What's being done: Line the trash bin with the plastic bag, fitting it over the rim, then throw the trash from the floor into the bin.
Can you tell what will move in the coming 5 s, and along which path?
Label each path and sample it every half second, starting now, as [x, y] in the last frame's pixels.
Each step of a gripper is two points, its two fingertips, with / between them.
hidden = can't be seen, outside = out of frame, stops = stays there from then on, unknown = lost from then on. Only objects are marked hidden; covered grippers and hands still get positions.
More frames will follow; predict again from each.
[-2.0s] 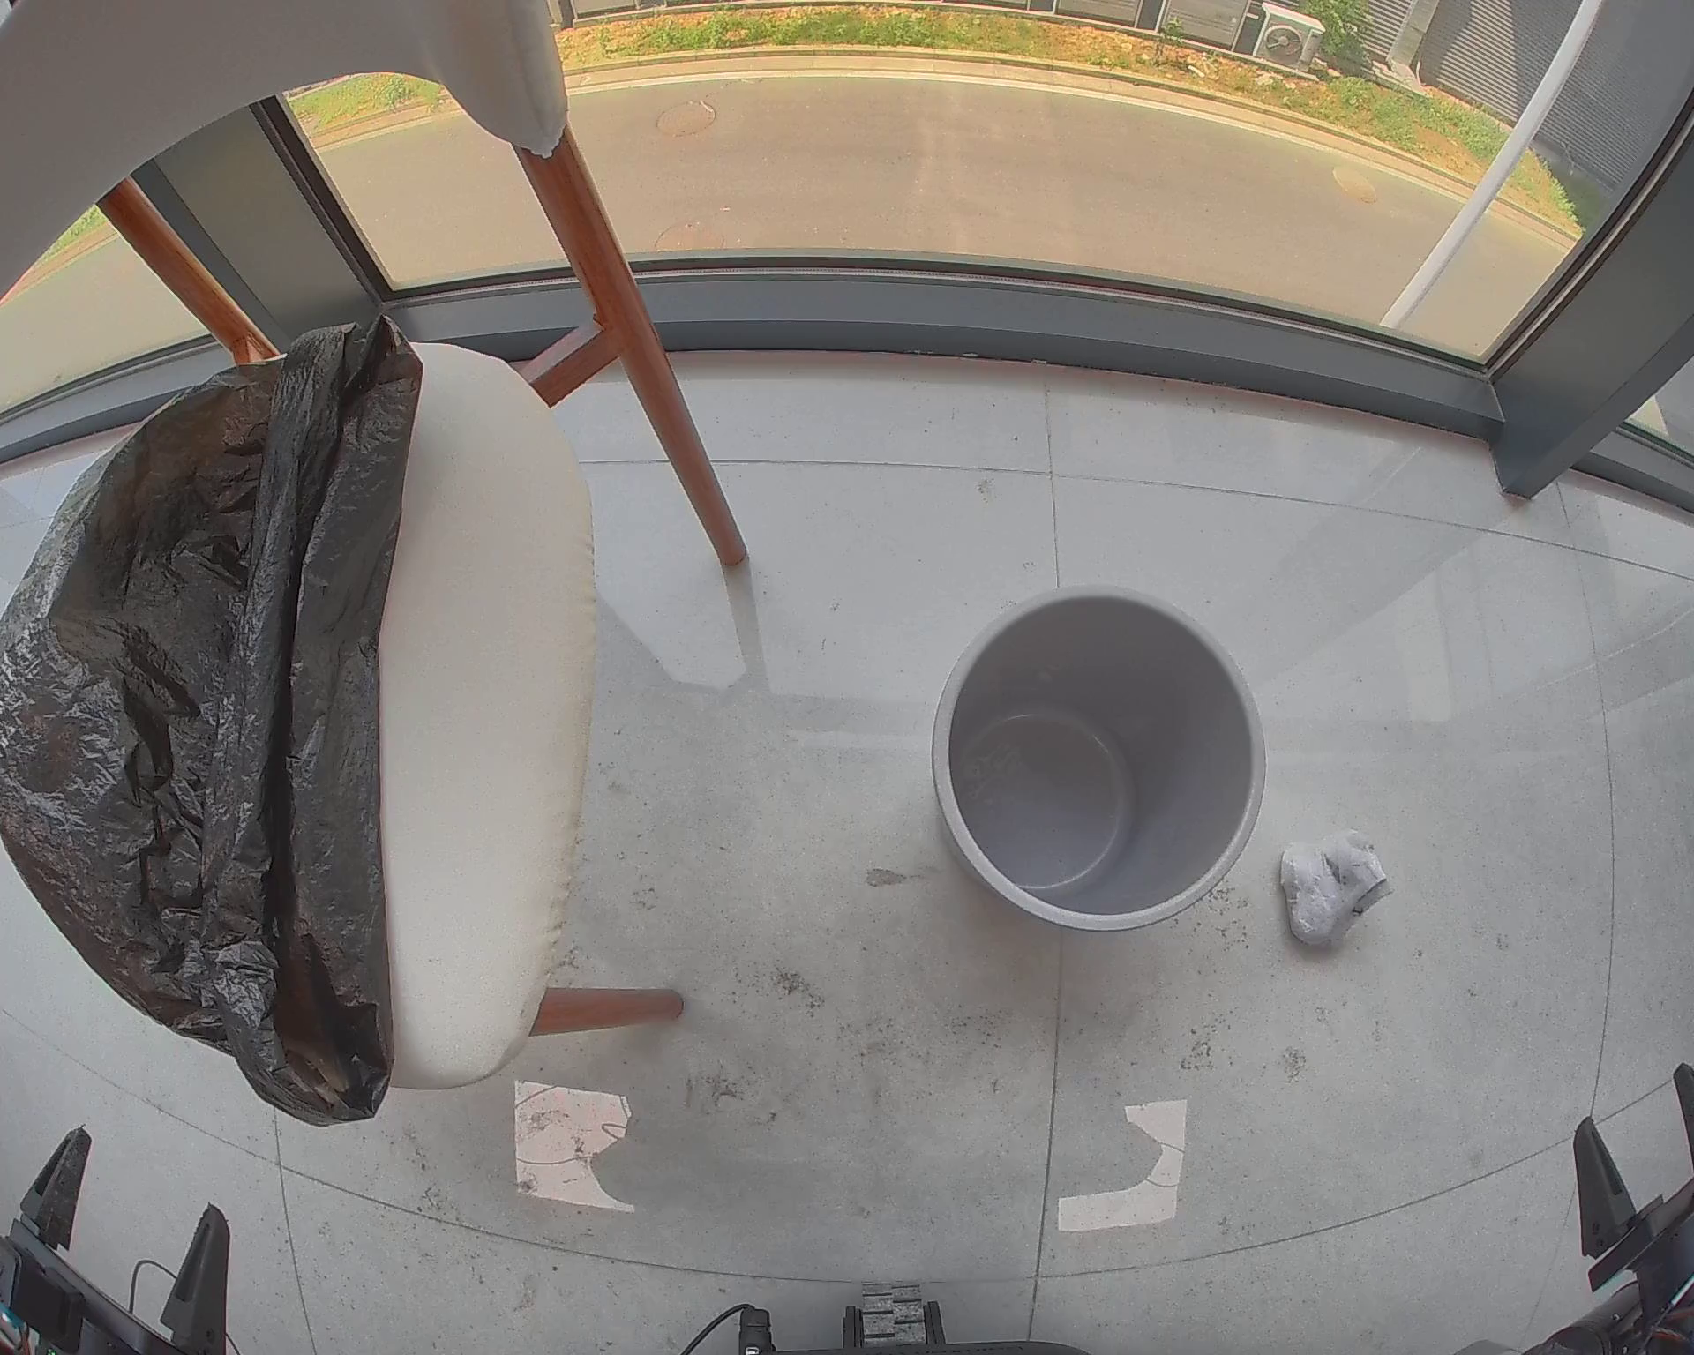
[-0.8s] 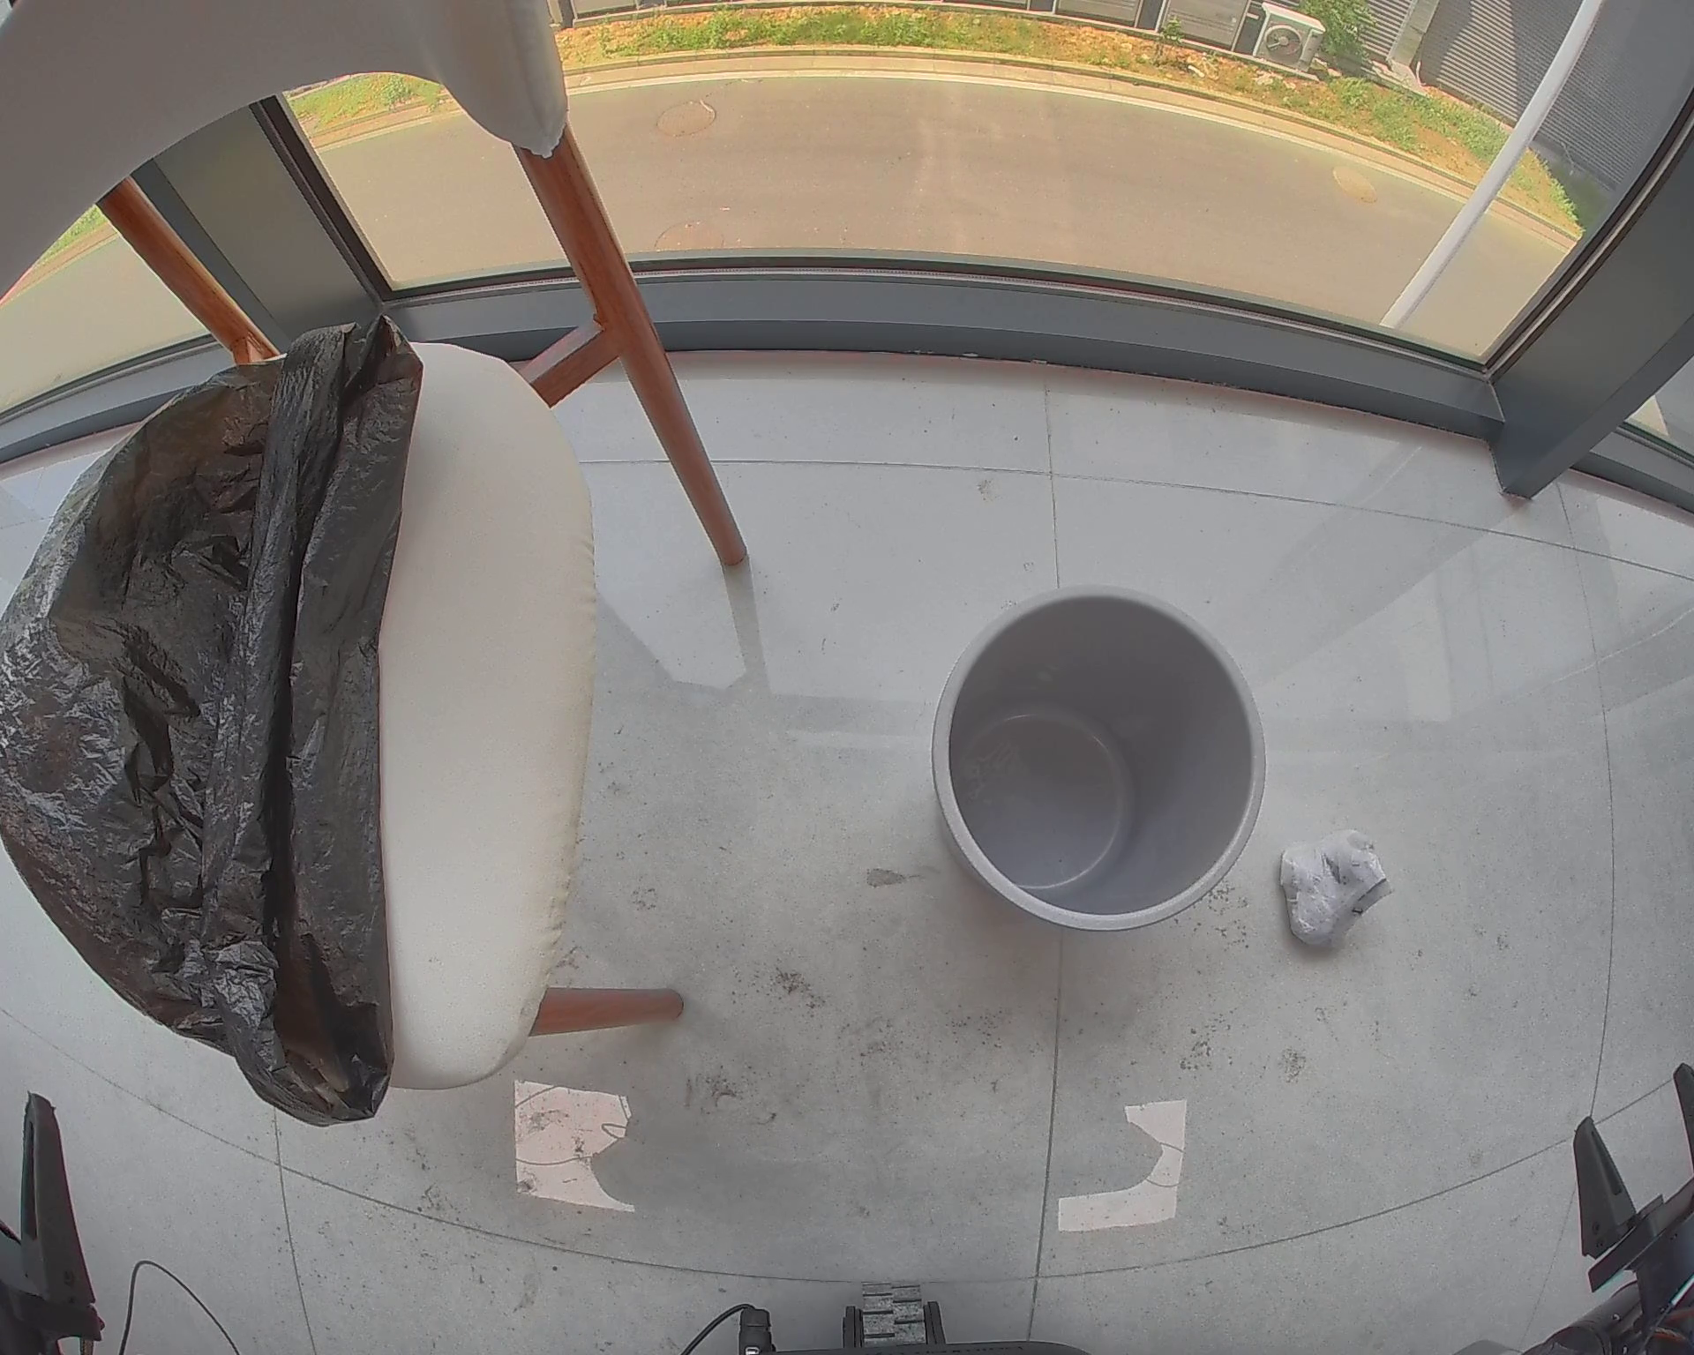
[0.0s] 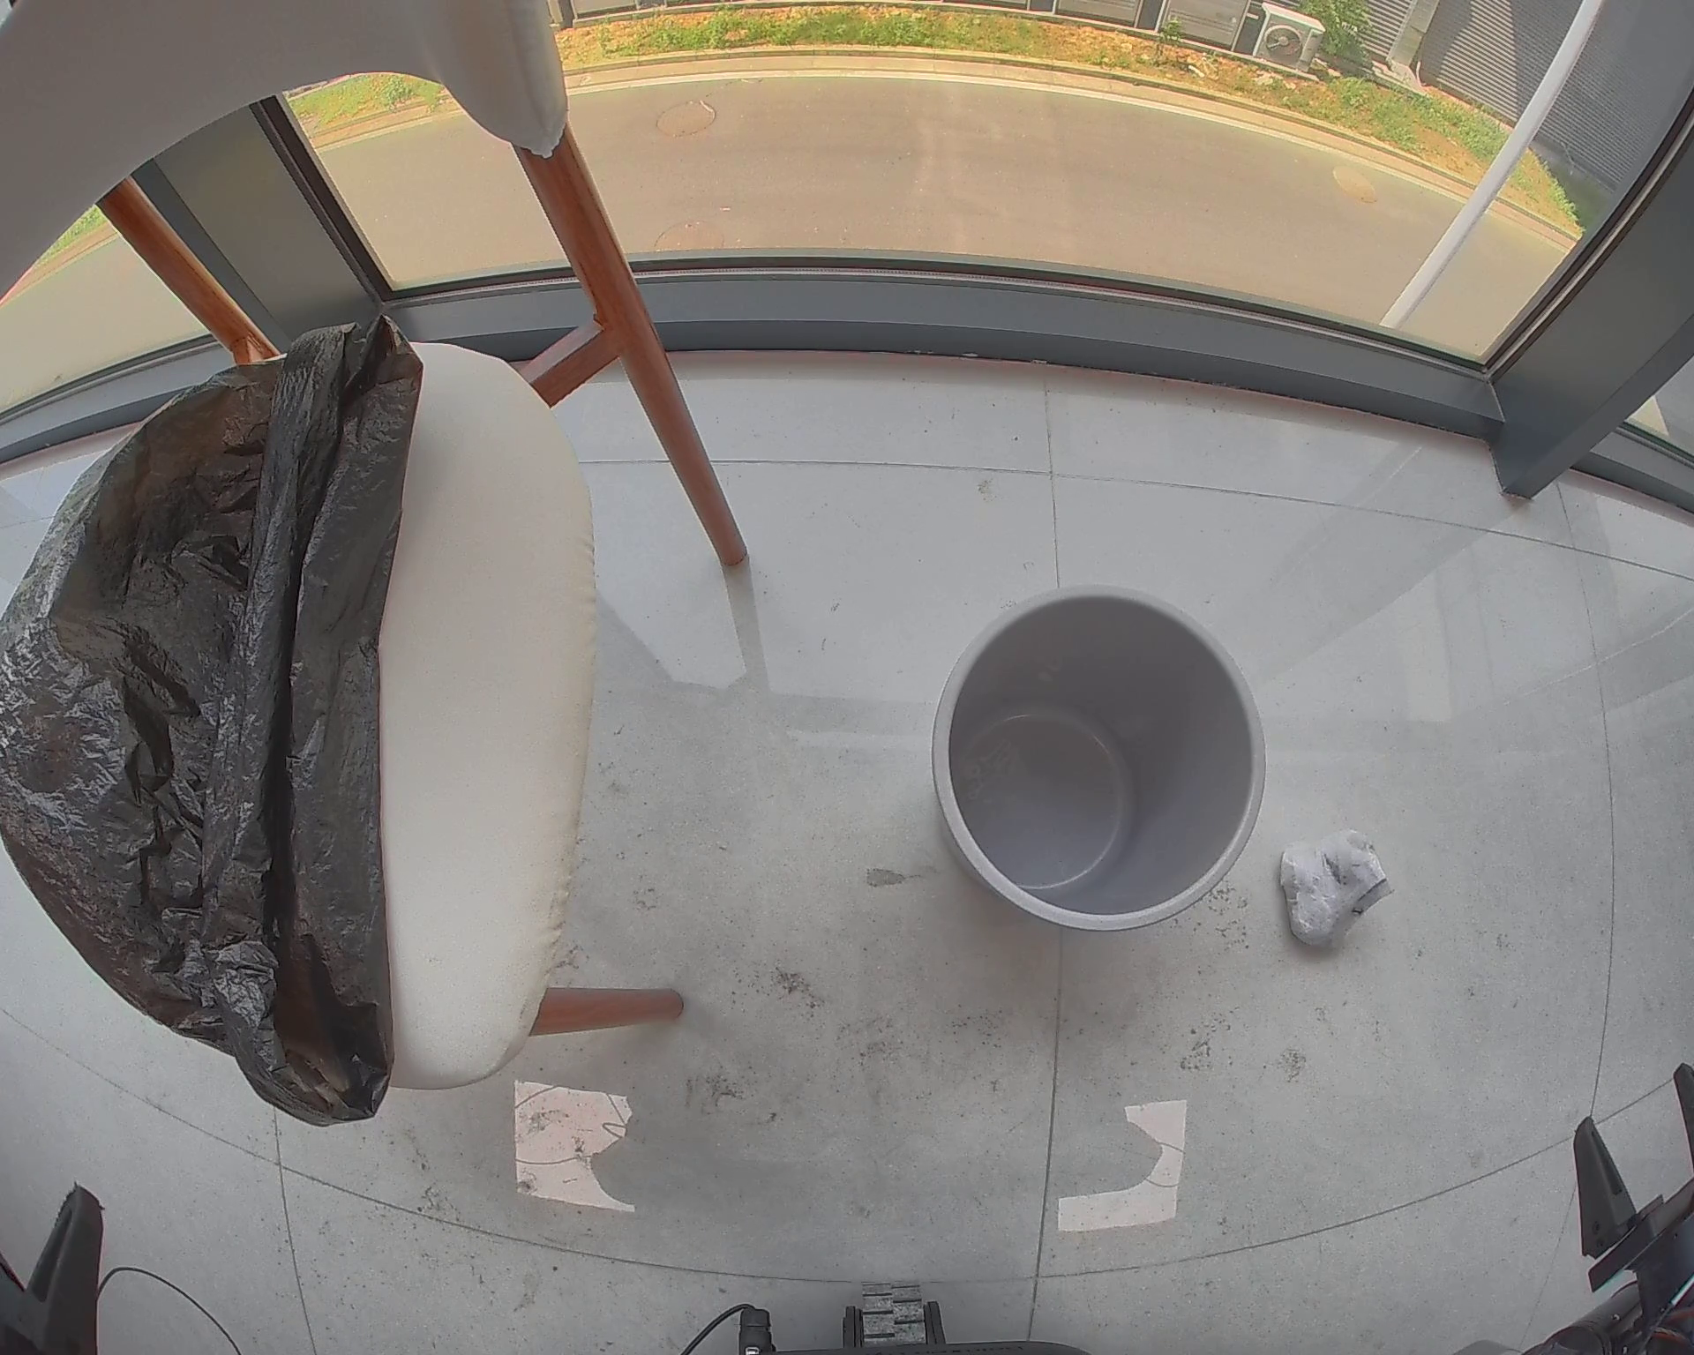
black plastic bag: [222, 709] [222, 709] [222, 709] [222, 709] [222, 709] [231, 716] [251, 734] [289, 736] [339, 728] [402, 789] [471, 754]
robot's left gripper: outside/[92, 1193] [24, 949]/[113, 1036] [85, 824]/[176, 874] [146, 696]/[246, 709] [207, 645]/[314, 645] [282, 613]/[307, 611] [321, 639]/[326, 638] [312, 572]/[315, 569] [362, 614]/[364, 612] [450, 698]/[453, 698] [541, 666]/[544, 667]

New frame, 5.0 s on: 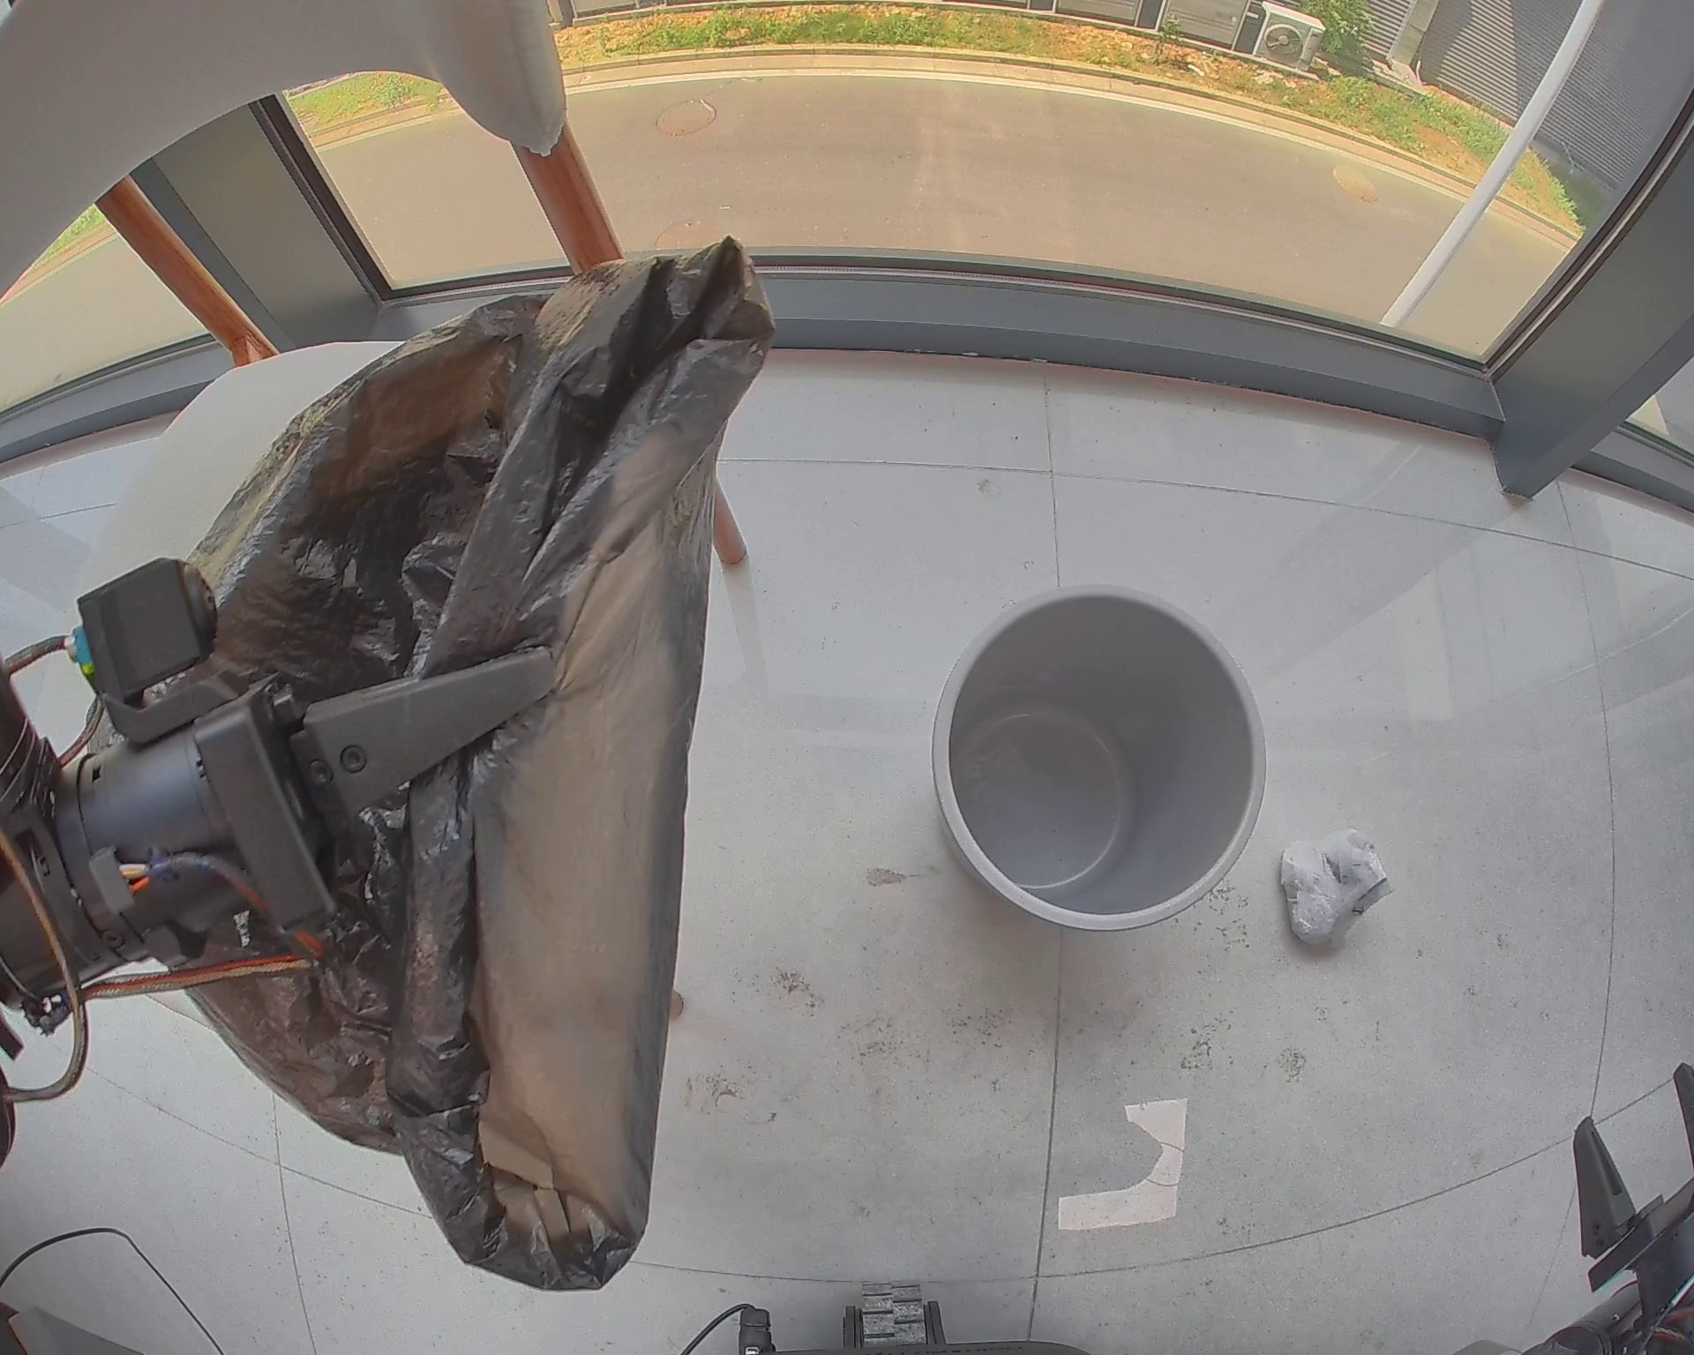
black plastic bag: [471, 754] [608, 682] [745, 610] [957, 697] [1114, 758] [1145, 759] [1135, 725] [1118, 680] [1110, 644] [1135, 651] [1155, 664]
robot's left gripper: [541, 666]/[544, 667] [735, 637]/[741, 639] [934, 558]/[942, 561] [1193, 704]/[1202, 707] [1255, 733]/[1264, 736] [1248, 740]/[1257, 744] [1267, 678]/[1276, 682] [1246, 503]/[1255, 501] [1291, 506]/[1301, 504] [1300, 518]/[1309, 517] [1300, 567]/[1309, 566]
robot's right gripper: [1586, 1123]/[1677, 1076] [1586, 1123]/[1677, 1076] [1586, 1124]/[1677, 1076] [1581, 1138]/[1670, 1076] outside outside/[1657, 683] [1644, 469]/[1532, 600] [1418, 567]/[1367, 669] [1357, 657]/[1274, 703] [1269, 763]/[1184, 790] [1416, 625]/[1236, 727]

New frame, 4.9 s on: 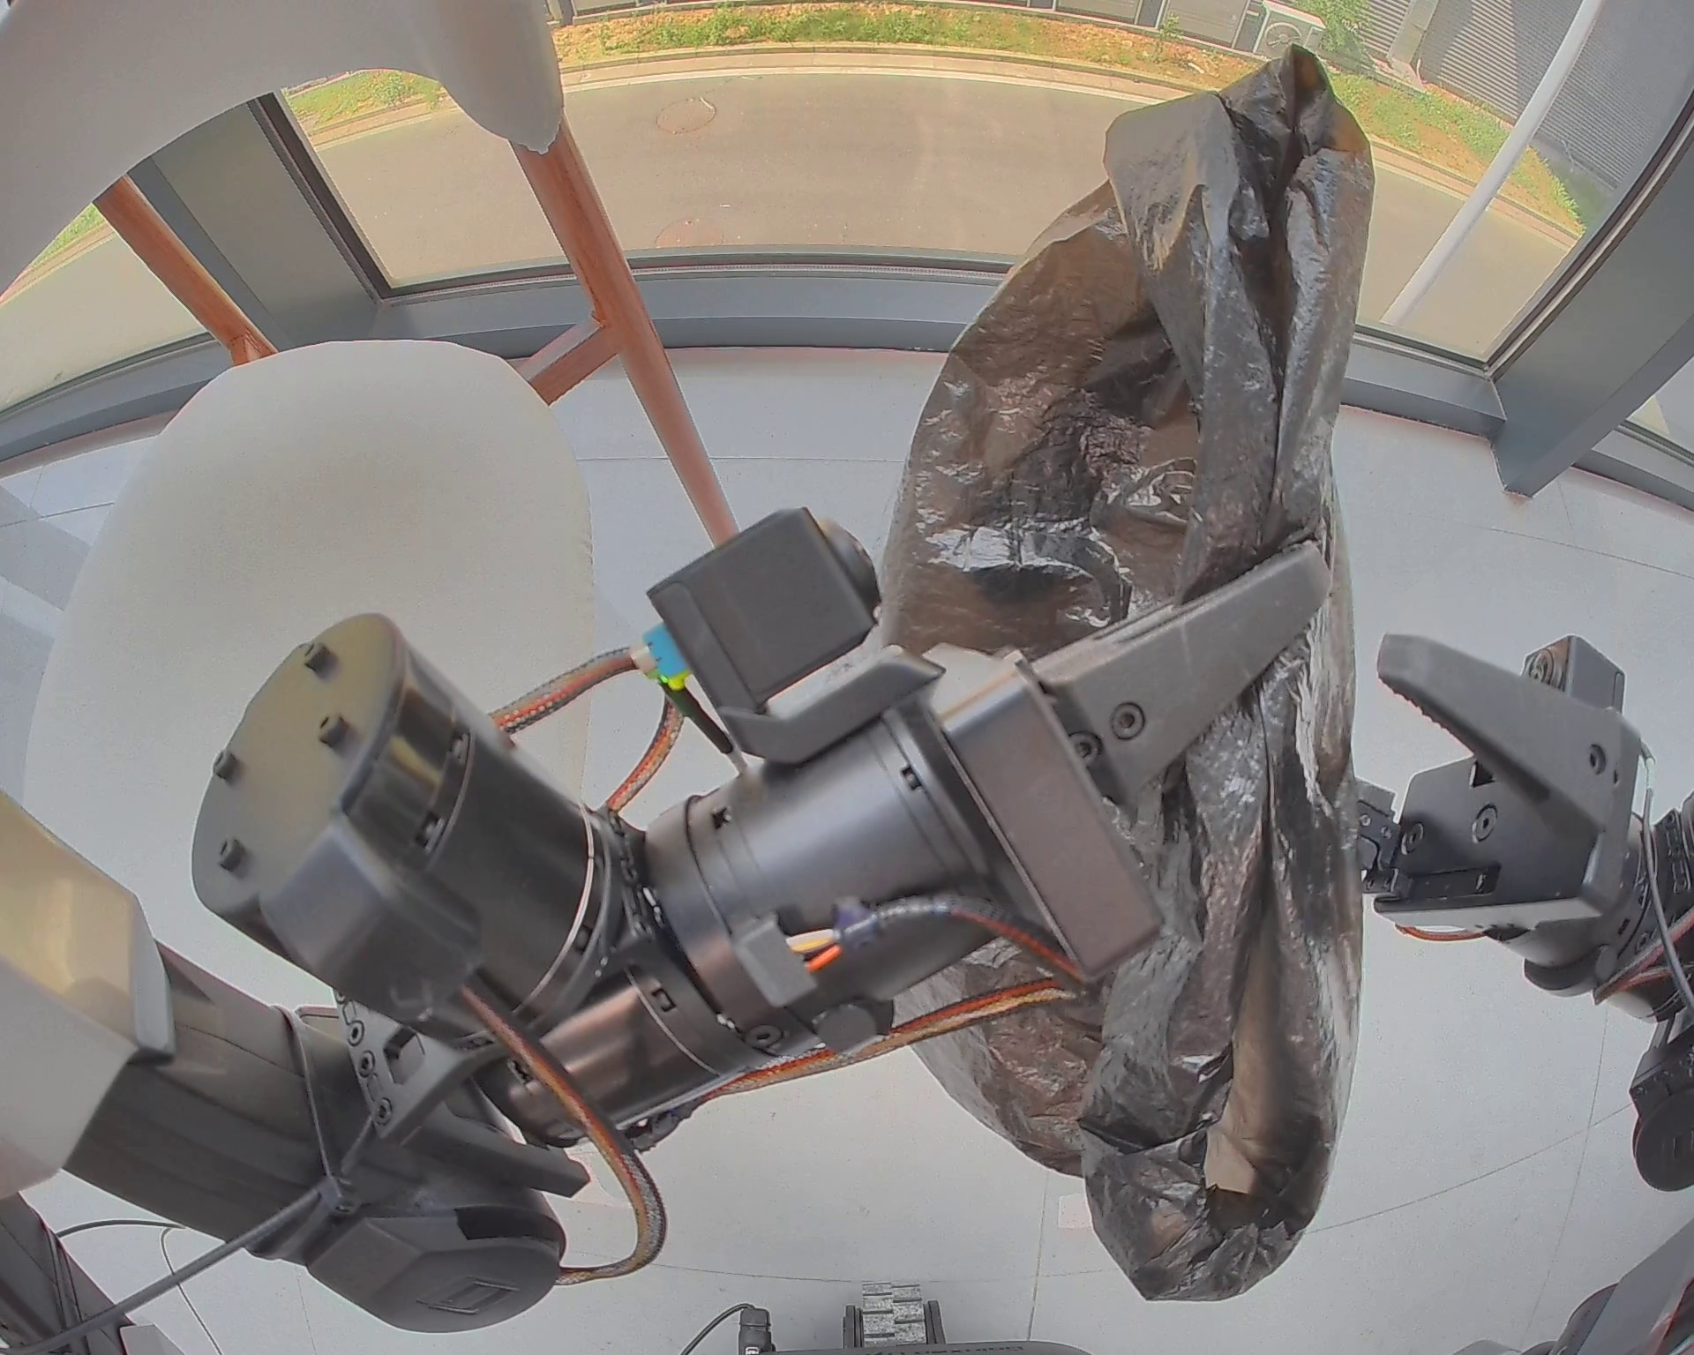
black plastic bag: [1146, 662] [1191, 675] [1166, 681] [1105, 637] [1138, 675] [1162, 667] [1181, 656] [1128, 635] [1126, 595] [1124, 554] [1122, 513]
robot's left gripper: [1299, 568]/[1308, 567] [1280, 561]/[1288, 560] [1257, 577]/[1265, 576] [1212, 575]/[1219, 574] [1145, 592]/[1151, 591] [1121, 592]/[1127, 591] [1119, 597]/[1125, 596] [1087, 533]/[1093, 531] [1096, 489]/[1103, 487] [1085, 442]/[1092, 441] [1039, 398]/[1045, 396]
robot's right gripper: [1380, 654]/[1220, 745] [1458, 581]/[1269, 688] [1297, 651]/[1290, 656] [1221, 602]/[1218, 607] [1296, 546]/[1292, 552] [1327, 518]/[1324, 523] [1338, 510]/[1335, 514] [1294, 555]/[1292, 560] [1312, 492]/[1310, 497] [1322, 447]/[1319, 451] [1310, 434]/[1308, 438]

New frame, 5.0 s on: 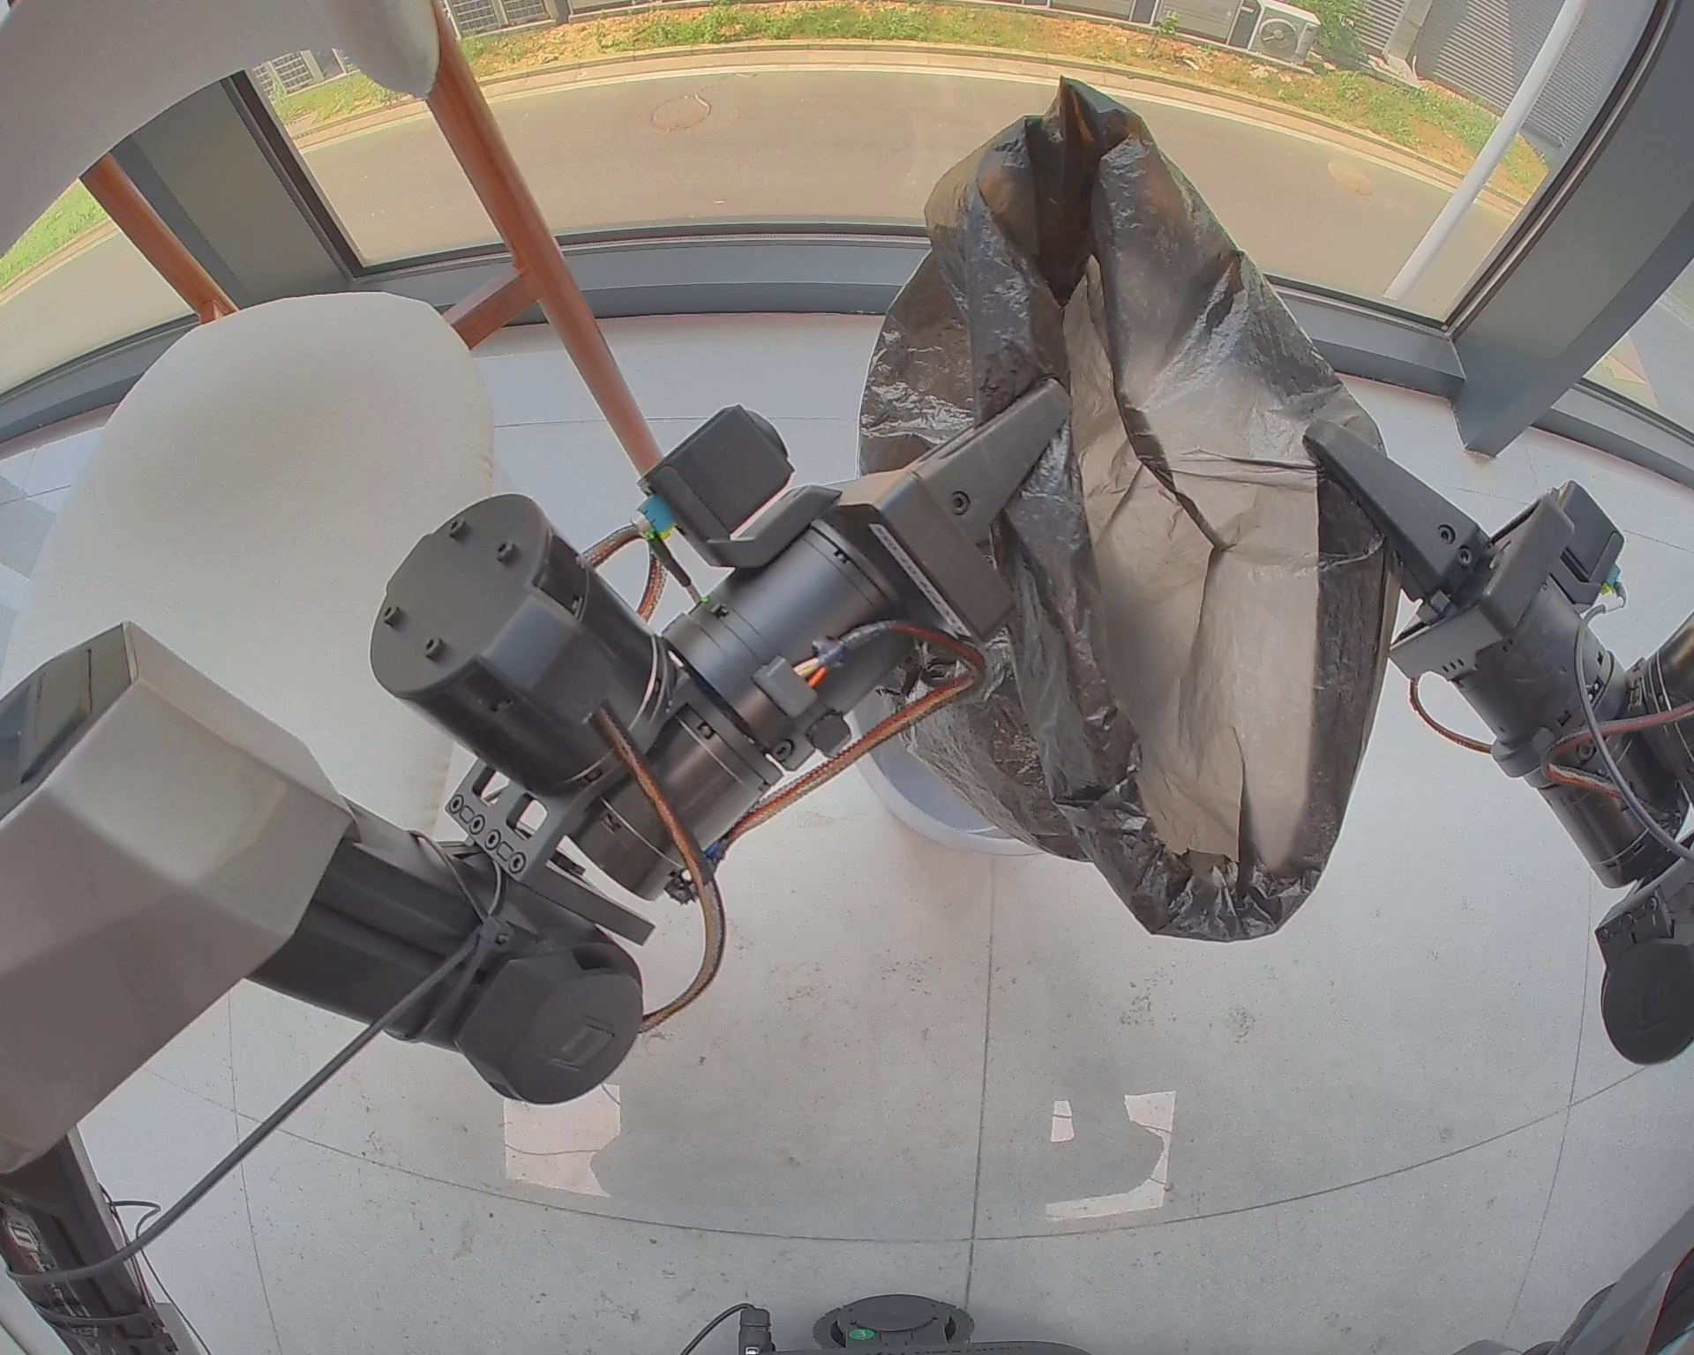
black plastic bag: [1122, 513] [1098, 548] [1081, 590] [1075, 643] [1077, 698] [1063, 741] [1027, 736] [1016, 707] [1013, 676] [1008, 655] [1006, 646]
robot's left gripper: [1039, 398]/[1045, 396] [966, 418]/[972, 416] [953, 523]/[959, 521] [959, 615]/[964, 614] [940, 723]/[946, 722] [905, 791]/[912, 792] [875, 767]/[882, 768] [837, 712]/[844, 712] [811, 678]/[817, 678] [787, 611]/[793, 611] [805, 610]/[811, 610]
robot's right gripper: [1310, 434]/[1308, 438] [1244, 468]/[1243, 473] [1225, 500]/[1224, 504] [1181, 565]/[1182, 569] [1200, 584]/[1200, 588] [1198, 600]/[1198, 604] [1160, 649]/[1162, 652] [1157, 631]/[1158, 634] [1197, 586]/[1199, 589] stops

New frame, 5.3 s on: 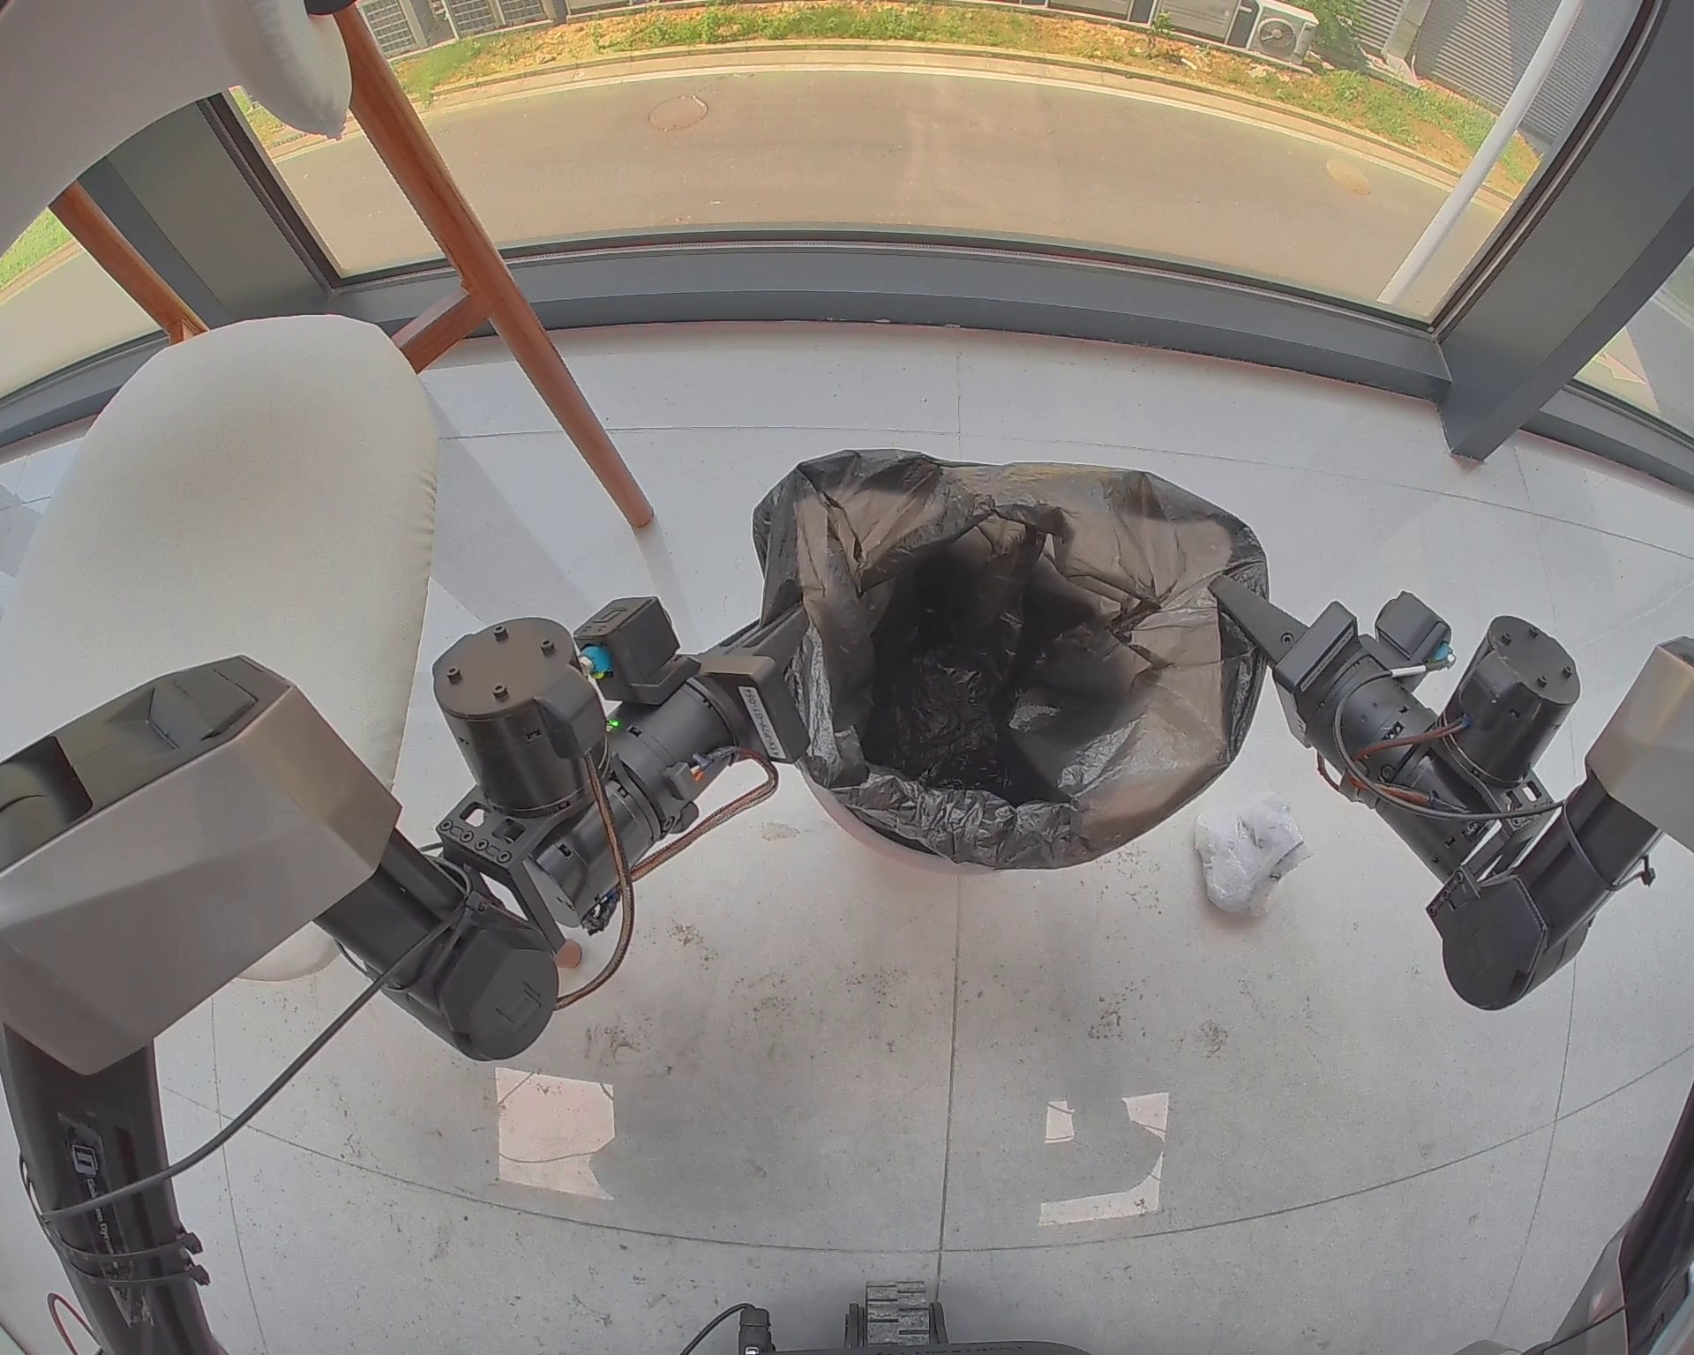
black plastic bag: [1006, 651] [1007, 652] [1007, 654] [1001, 651] [994, 647] [976, 647] [959, 665] [953, 677] [953, 685] [946, 687] [941, 699]
robot's left gripper: [790, 615]/[796, 615] [792, 612]/[798, 611] [800, 614]/[806, 614] [803, 613]/[808, 613] [801, 608]/[807, 608] [805, 606]/[810, 606] [802, 647]/[807, 647] [782, 668]/[788, 668] [811, 678]/[818, 678] [741, 694]/[747, 694] [717, 723]/[740, 726]
robot's right gripper: [1216, 587]/[1217, 591] [1209, 608]/[1211, 611] [1213, 609]/[1214, 612] [1208, 604]/[1210, 607] [1205, 599]/[1206, 602] [1189, 551]/[1222, 612] [1208, 531]/[1246, 605] [1223, 522]/[1260, 599] [1221, 525]/[1258, 602] [1208, 540]/[1248, 614] [1187, 573]/[1233, 641]

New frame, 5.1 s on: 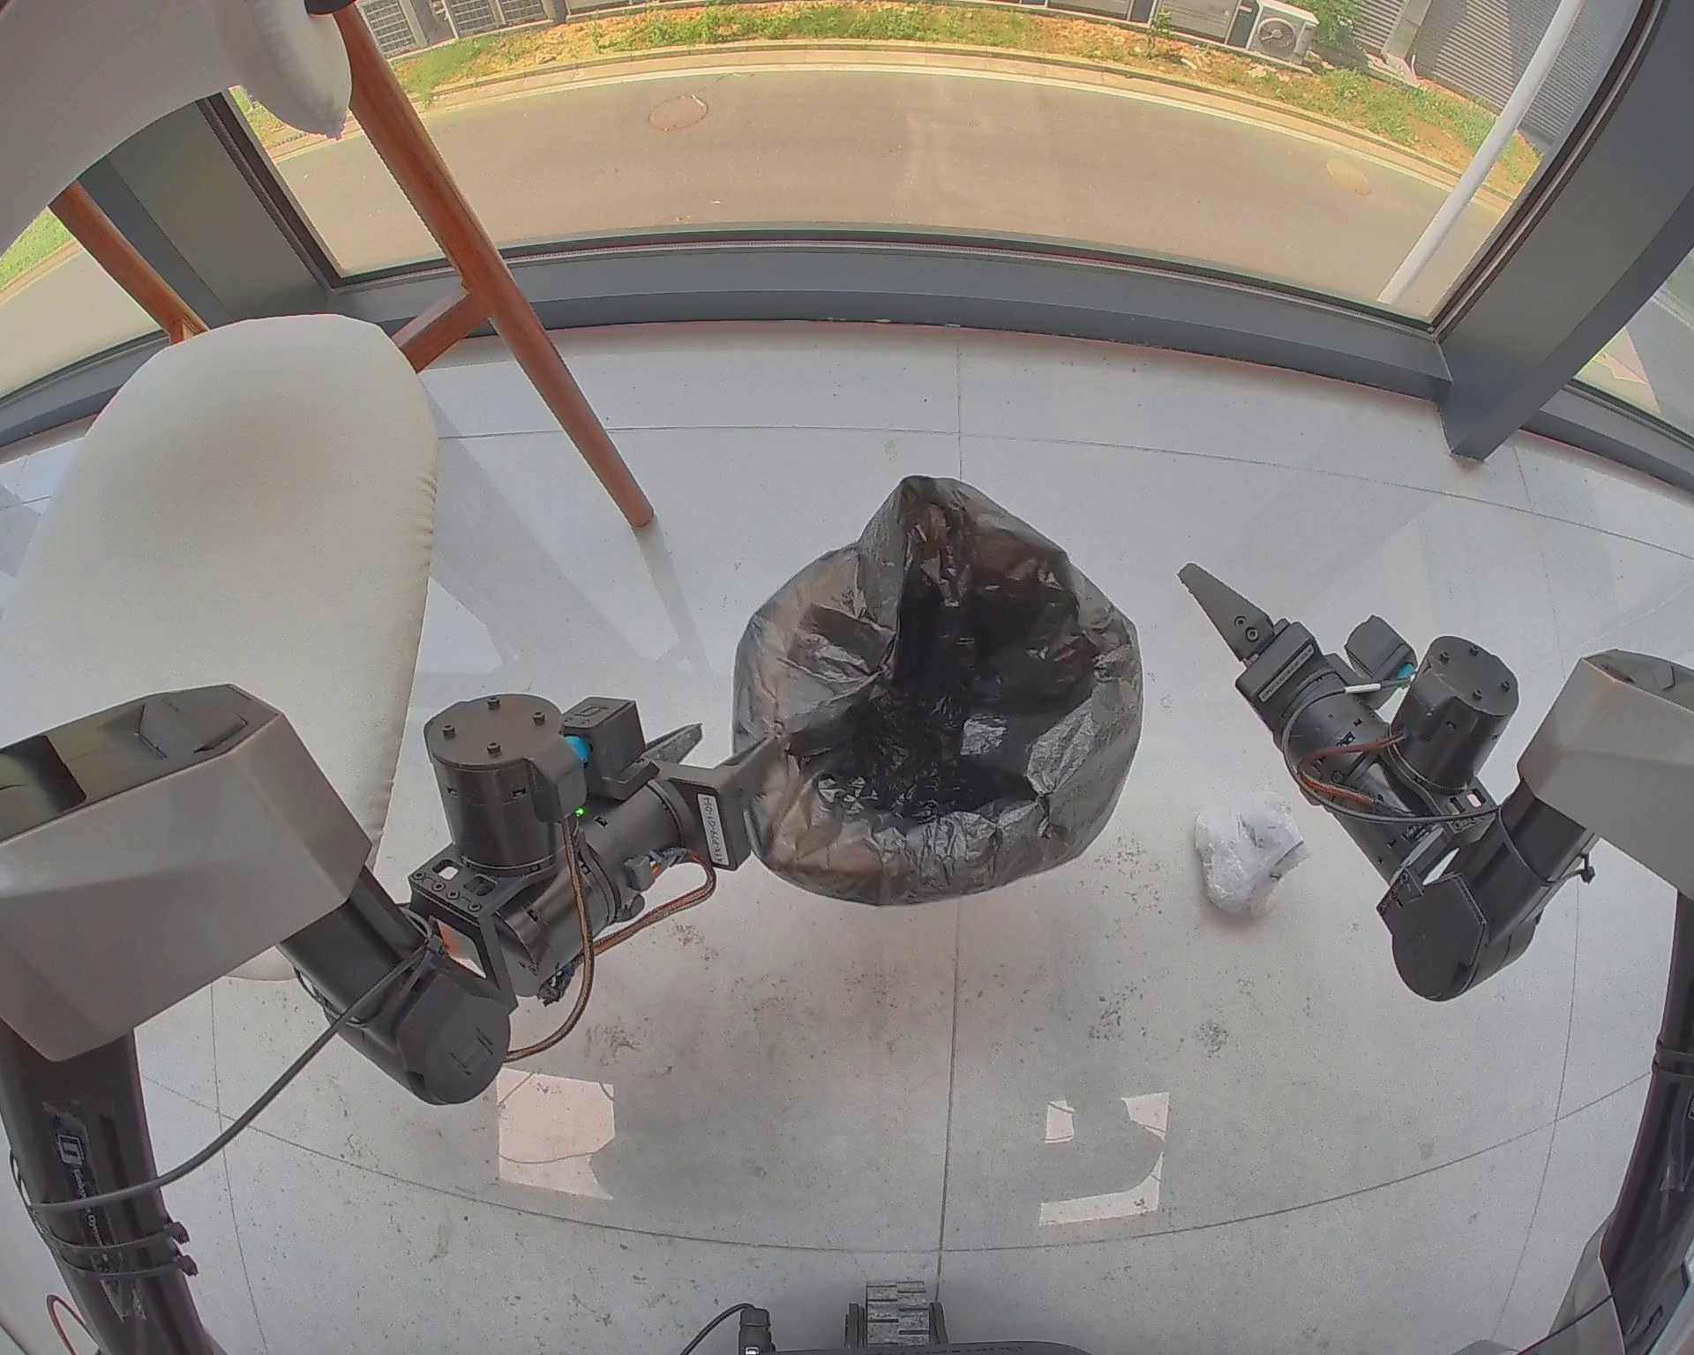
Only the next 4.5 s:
black plastic bag: [940, 701] [955, 707] [956, 707] [922, 710] [827, 713] [772, 721] [743, 723] [702, 720] [688, 725] [686, 728]
robot's left gripper: [699, 735]/[763, 742] [675, 690]/[809, 703] [649, 467]/[791, 456] [562, 308]/[684, 249] [541, 300]/[666, 244] [539, 308]/[680, 276] [544, 305]/[670, 252] [506, 321]/[634, 278] [450, 331]/[573, 292] [450, 341]/[572, 303]
robot's right gripper: [1187, 574]/[1233, 642] [1147, 647]/[1205, 710] [1228, 606]/[1284, 673] [1214, 620]/[1274, 684] [1238, 615]/[1309, 673] [1234, 630]/[1311, 687] [1213, 651]/[1301, 694] [1181, 703]/[1277, 725] [1142, 769]/[1236, 784] [1104, 833]/[1199, 835]

